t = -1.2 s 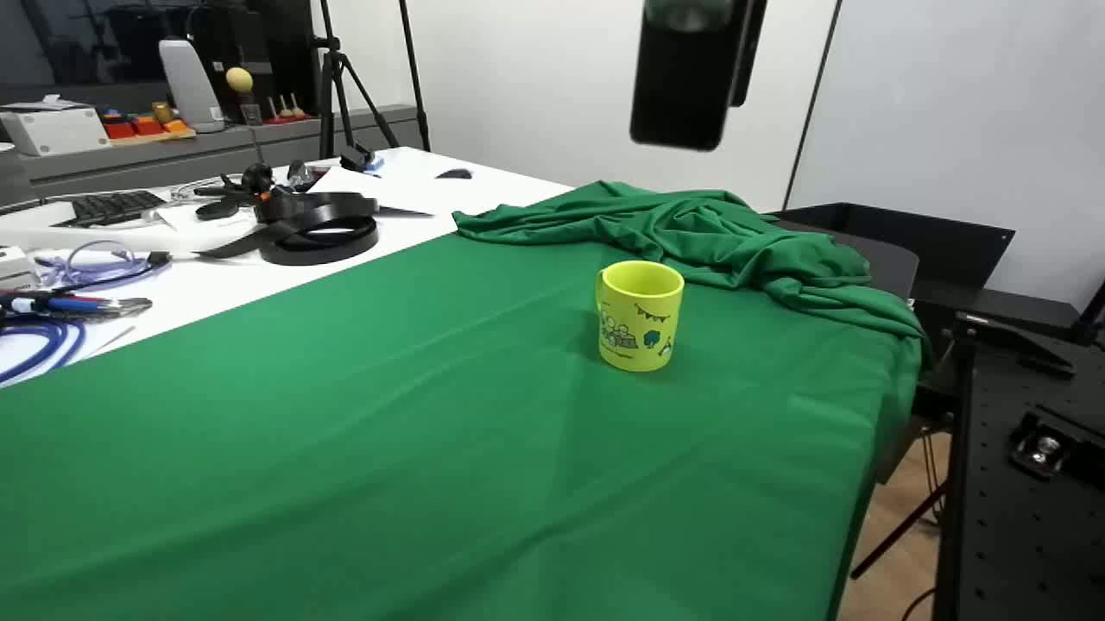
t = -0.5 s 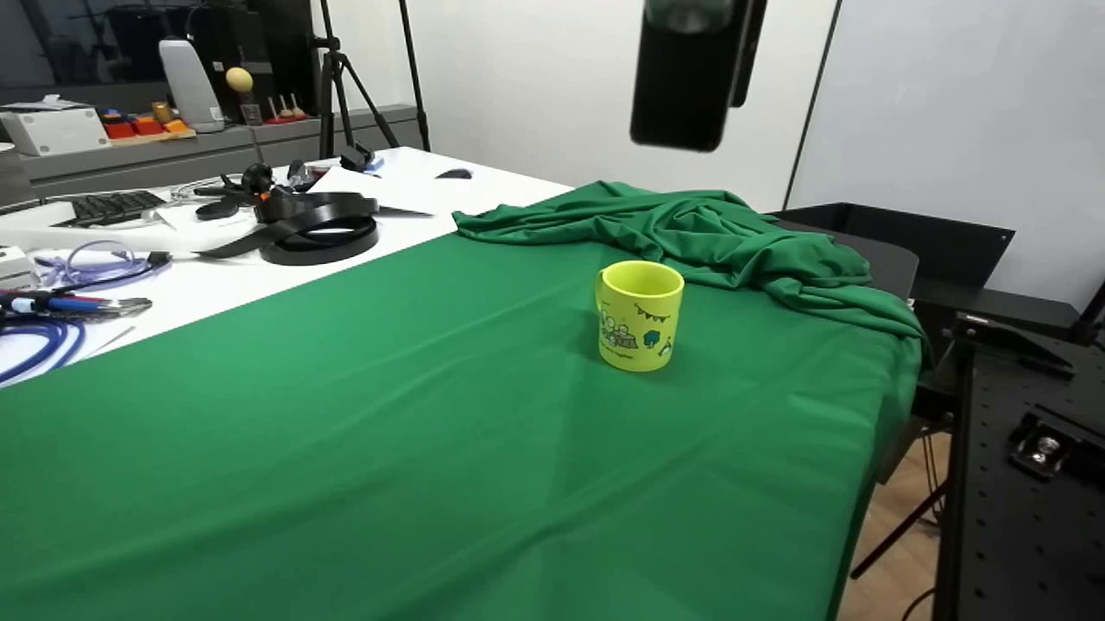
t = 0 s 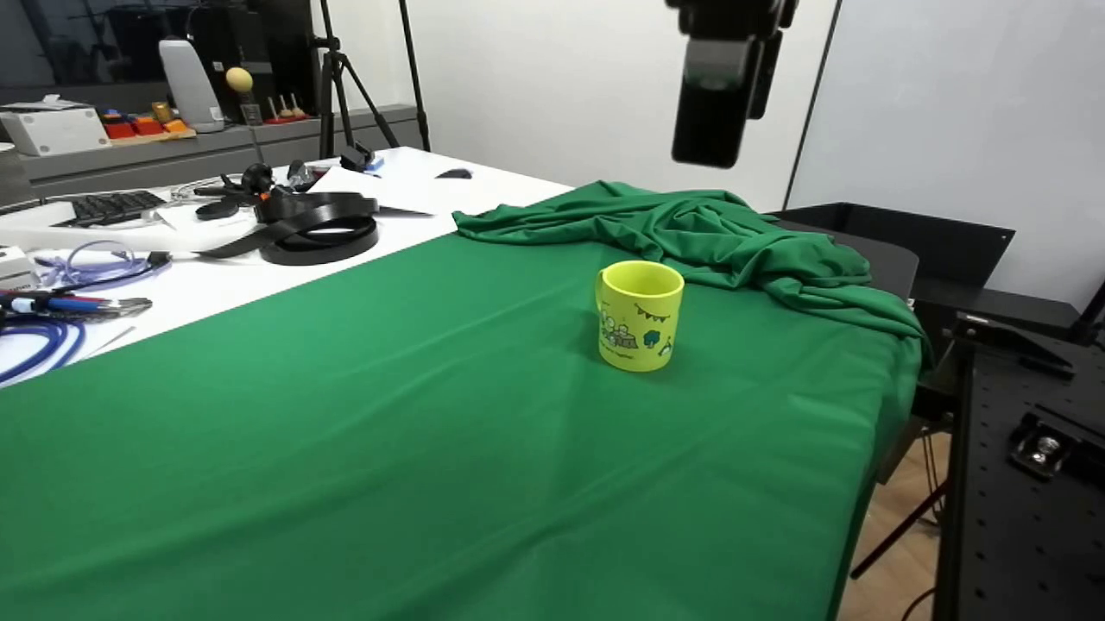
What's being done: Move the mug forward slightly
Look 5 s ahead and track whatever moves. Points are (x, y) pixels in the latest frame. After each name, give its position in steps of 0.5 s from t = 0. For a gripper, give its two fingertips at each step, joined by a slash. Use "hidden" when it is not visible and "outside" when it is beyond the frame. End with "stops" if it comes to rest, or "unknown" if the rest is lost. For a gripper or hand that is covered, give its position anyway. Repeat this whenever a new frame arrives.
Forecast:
yellow mug: (639, 316) (639, 316) (639, 316) (639, 316) (639, 316) (639, 316) (638, 315) (634, 311) (620, 306) (598, 301) (585, 296)
black robot gripper: (703, 162)/(742, 116) (690, 138)/(737, 98) (677, 114)/(731, 80) (683, 160)/(730, 137) (648, 215)/(690, 189) (624, 249)/(666, 219) (608, 276)/(649, 243) (585, 301)/(623, 270) (577, 308)/(604, 284) (582, 300)/(592, 286) (574, 291)/(582, 278)

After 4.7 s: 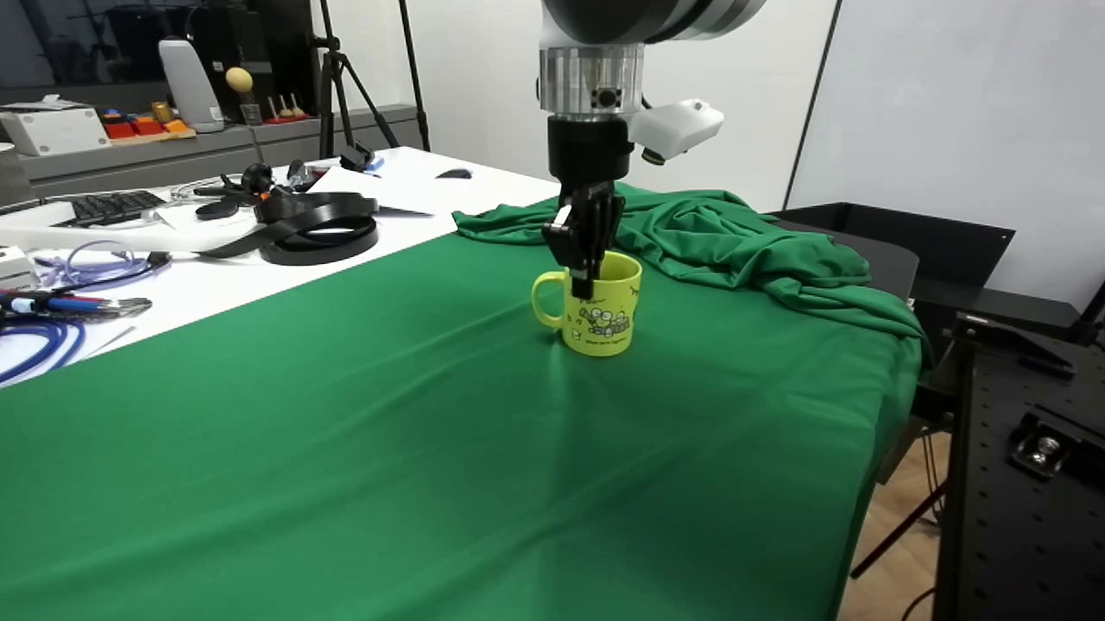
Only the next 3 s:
yellow mug: (592, 304) (579, 290) (535, 247) (477, 267) (458, 314) (454, 323) (454, 323)
black robot gripper: (582, 297)/(591, 285) (569, 285)/(575, 273) (525, 240)/(532, 228) (465, 259)/(472, 245) (444, 307)/(451, 293) (436, 316)/(454, 296) (432, 309)/(463, 273)

